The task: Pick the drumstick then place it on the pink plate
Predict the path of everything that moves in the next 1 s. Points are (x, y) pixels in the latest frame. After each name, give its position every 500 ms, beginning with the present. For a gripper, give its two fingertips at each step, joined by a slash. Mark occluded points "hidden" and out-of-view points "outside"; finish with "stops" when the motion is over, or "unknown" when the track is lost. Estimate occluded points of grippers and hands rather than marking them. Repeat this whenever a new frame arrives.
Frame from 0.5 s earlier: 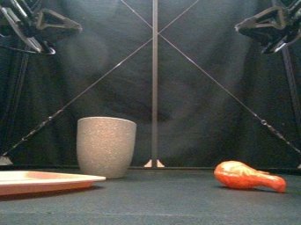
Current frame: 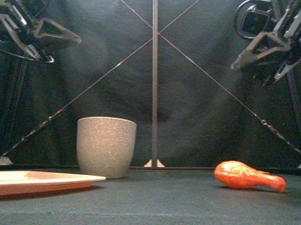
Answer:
right gripper: (232, 66)/(235, 70) (230, 93)/(226, 116) (269, 127)/(266, 147)

